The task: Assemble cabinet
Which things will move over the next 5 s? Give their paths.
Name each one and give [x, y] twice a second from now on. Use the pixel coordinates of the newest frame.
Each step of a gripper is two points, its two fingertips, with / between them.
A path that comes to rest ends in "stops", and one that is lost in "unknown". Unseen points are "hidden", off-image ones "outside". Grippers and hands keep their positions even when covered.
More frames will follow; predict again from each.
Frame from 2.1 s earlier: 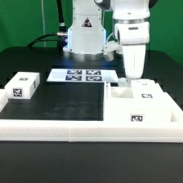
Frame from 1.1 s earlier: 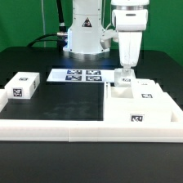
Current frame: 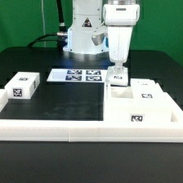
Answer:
white cabinet door with handle: [117, 75] [117, 74] [118, 75] [119, 77] [120, 78] [120, 78] [119, 78] [119, 78] [118, 77] stops

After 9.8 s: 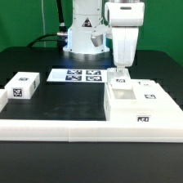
white cabinet door with handle: [120, 78] [120, 80] [120, 82] [120, 84] [122, 88] [124, 93] [125, 95] stops
gripper: [120, 72]/[120, 71] [120, 74]/[120, 73] [120, 76]/[120, 75] [120, 78]/[119, 77] [122, 82]/[122, 81] [124, 87]/[123, 86] [125, 90]/[125, 89] [126, 92]/[124, 87] [128, 97]/[123, 84] [127, 94]/[123, 81] [120, 78]/[119, 69]

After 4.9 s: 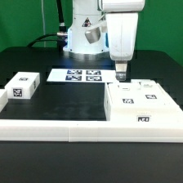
gripper: [121, 79]/[120, 69] [119, 79]/[120, 69] [111, 80]/[130, 72] [112, 80]/[144, 74] [115, 80]/[152, 76] [121, 72]/[157, 68] [123, 73]/[159, 70] [124, 76]/[158, 74] [119, 79]/[152, 76] [113, 87]/[146, 84] [112, 89]/[146, 86]

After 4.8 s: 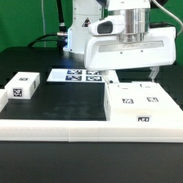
white cabinet door with handle: [125, 96] [125, 96] [125, 96] [125, 96] [125, 96] [125, 96] [125, 96] [125, 96] [123, 95] [123, 94] [124, 91]
white cabinet door with handle: [149, 94] [149, 94] [149, 94] [149, 94] [149, 94] [149, 94] [149, 94] [149, 94] [147, 94] [147, 93] [148, 90]
gripper: [113, 89]/[147, 86] [112, 89]/[146, 86] [113, 90]/[147, 87] [108, 92]/[142, 90] [112, 96]/[145, 95] [111, 97]/[144, 95] [107, 98]/[140, 97] [109, 99]/[142, 98] [120, 99]/[130, 98] [121, 99]/[129, 98] [122, 93]/[130, 92]

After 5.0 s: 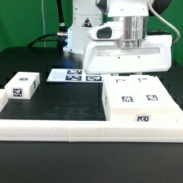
white cabinet door with handle: [124, 91] [125, 89] [129, 87] [130, 84] [128, 83] [127, 83] [125, 81] [124, 81] [124, 85] [124, 88] [124, 91]
white cabinet door with handle: [148, 90] [150, 89] [153, 88] [155, 85] [154, 84] [153, 83] [152, 82] [150, 82] [151, 86] [151, 89] [152, 91]
white cabinet body: [138, 99] [139, 97] [142, 96] [142, 92] [141, 91] [140, 89] [138, 87] [137, 86] [137, 88] [137, 90] [137, 91]
gripper: [122, 93]/[130, 92] [123, 86]/[132, 86] [126, 83]/[135, 82] [129, 73]/[137, 73] [129, 70]/[138, 69] [129, 66]/[138, 65] [129, 62]/[138, 61] [128, 56]/[137, 56] [125, 57]/[134, 56] [128, 52]/[135, 52] [127, 54]/[136, 53]

